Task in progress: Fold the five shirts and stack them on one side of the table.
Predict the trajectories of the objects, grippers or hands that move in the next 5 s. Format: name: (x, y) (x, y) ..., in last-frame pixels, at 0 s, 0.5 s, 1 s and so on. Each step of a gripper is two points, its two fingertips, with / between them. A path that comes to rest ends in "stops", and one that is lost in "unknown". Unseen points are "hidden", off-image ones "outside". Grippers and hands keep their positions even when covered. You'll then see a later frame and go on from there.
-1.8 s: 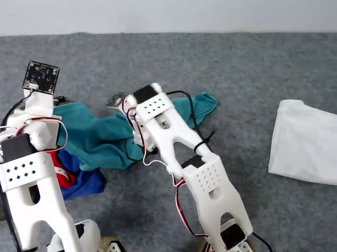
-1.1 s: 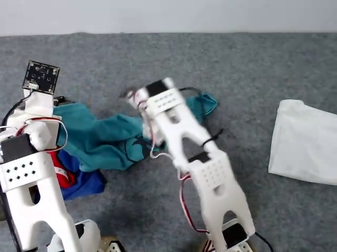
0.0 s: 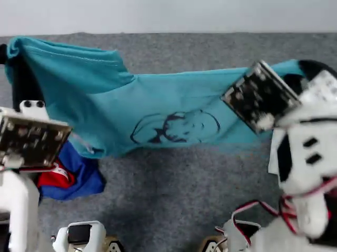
teal T-shirt: (148, 104) (161, 131) (162, 157) (168, 143) (172, 125) (175, 102) (174, 111) (171, 134) (171, 141) stops
left gripper: (6, 49)/(13, 54) outside outside (55, 45)/(60, 50) (77, 28)/(83, 33) (88, 3)/(94, 7) (98, 26)/(102, 30) (101, 86)/(105, 89) (103, 134)/(107, 135) (103, 164)/(107, 165) (103, 178)/(110, 176)
right gripper: (301, 65)/(299, 74) (335, 109)/(326, 115) (327, 125)/(318, 130) (292, 100)/(287, 104) (280, 68)/(275, 71) (275, 48)/(271, 52) (269, 72)/(265, 75) (264, 115)/(259, 118) (262, 133)/(258, 136) (261, 138)/(257, 141) (261, 139)/(256, 142)

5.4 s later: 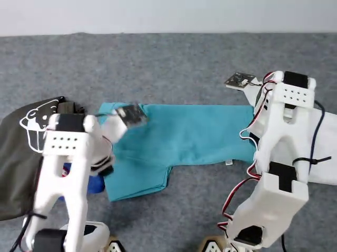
left gripper: (101, 174)/(109, 171) (104, 138)/(113, 137) (106, 117)/(115, 117) (102, 111)/(111, 112) (60, 105)/(70, 104) outside outside outside outside outside outside
right gripper: (264, 138)/(255, 143) (254, 126)/(244, 132) (248, 119)/(237, 124) (247, 118)/(236, 124) (229, 120)/(218, 127) (172, 145)/(164, 155) (135, 185)/(130, 196) (131, 188)/(125, 199) (134, 184)/(129, 194) (135, 185)/(129, 195) (134, 197)/(130, 206)

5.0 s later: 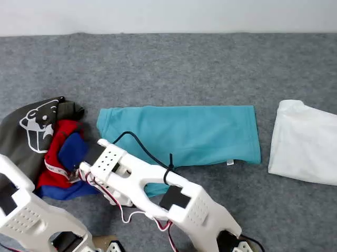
teal T-shirt: (170, 146) (170, 146) (170, 147) (171, 144) (175, 139) (177, 137) stops
right gripper: (134, 197)/(130, 206) (137, 196)/(134, 202) (138, 196)/(136, 200) (139, 180)/(137, 184) (145, 156)/(143, 159) (150, 136)/(147, 140) (151, 135)/(146, 140) (170, 143)/(163, 150) (196, 140)/(187, 147) (223, 135)/(213, 141) (246, 146)/(234, 151)

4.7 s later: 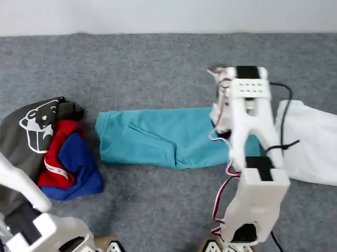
teal T-shirt: (178, 138) (178, 138) (179, 138) (179, 138) (179, 138) (191, 136) (178, 135) (159, 135) (155, 134) stops
right gripper: (233, 132)/(223, 139) (254, 155)/(242, 160) (262, 147)/(250, 152) (250, 138)/(239, 143) (240, 138)/(235, 141) (257, 128)/(253, 130) (221, 121)/(217, 123) (171, 115)/(167, 118) (142, 128)/(138, 131) (128, 133)/(125, 137) (147, 134)/(141, 141)

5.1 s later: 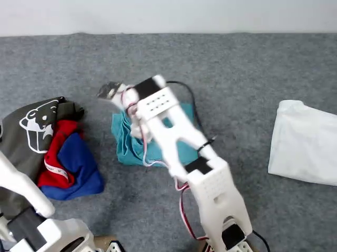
teal T-shirt: (155, 135) (155, 137) (155, 137) (155, 137) (155, 137) (168, 140) (182, 144) (192, 146) (193, 141) (194, 136) (195, 132)
right gripper: (151, 134)/(144, 142) (129, 153)/(123, 162) (149, 123)/(142, 132) (184, 136)/(174, 144) (180, 149)/(170, 153) (199, 147)/(189, 151) (217, 145)/(207, 149) (230, 145)/(221, 148) (224, 148)/(215, 152) (218, 152)/(208, 156) (209, 151)/(199, 156)

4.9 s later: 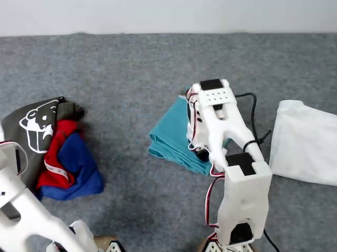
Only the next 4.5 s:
teal T-shirt: (195, 132) (195, 132) (194, 133) (192, 135) (192, 136) (192, 136) (192, 135) (193, 134) (204, 136) (241, 137)
right gripper: (213, 154)/(203, 159) (192, 138)/(182, 144) (182, 130)/(172, 136) (188, 133)/(178, 139) (192, 132)/(180, 138) (203, 131)/(188, 135) (210, 131)/(196, 133) (211, 130)/(200, 131) (221, 131)/(215, 132) (250, 125)/(245, 125)

